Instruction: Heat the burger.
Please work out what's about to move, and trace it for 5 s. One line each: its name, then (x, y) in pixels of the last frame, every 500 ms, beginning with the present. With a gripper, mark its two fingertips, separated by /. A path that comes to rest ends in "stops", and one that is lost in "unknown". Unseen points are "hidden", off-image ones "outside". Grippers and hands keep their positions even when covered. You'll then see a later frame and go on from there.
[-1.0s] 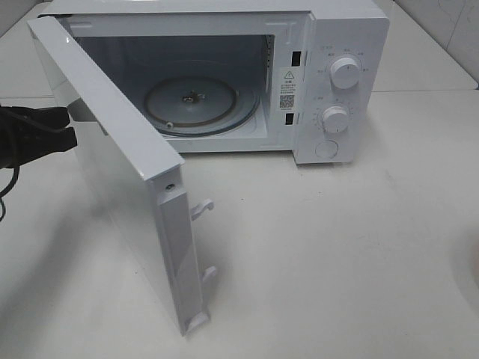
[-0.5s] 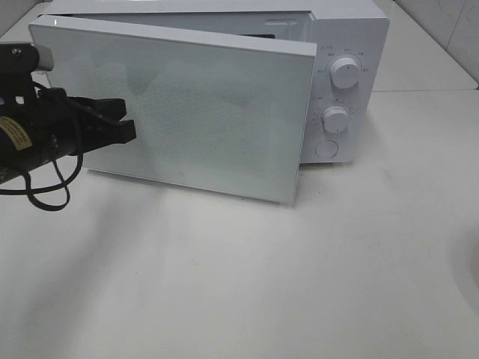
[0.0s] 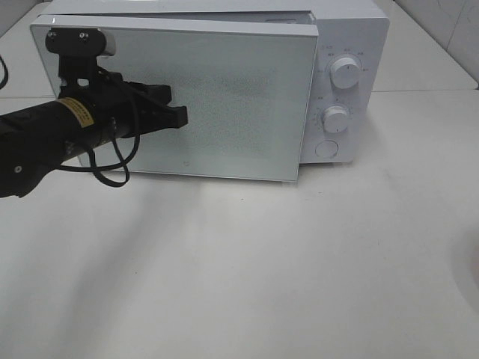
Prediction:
black robot gripper: (170, 93)/(186, 116) (202, 94)/(219, 117) (243, 93)/(260, 117) (262, 98)/(271, 126) (280, 103)/(282, 134) (251, 114)/(250, 152) (152, 136)/(154, 186) (52, 157)/(59, 219) outside outside outside

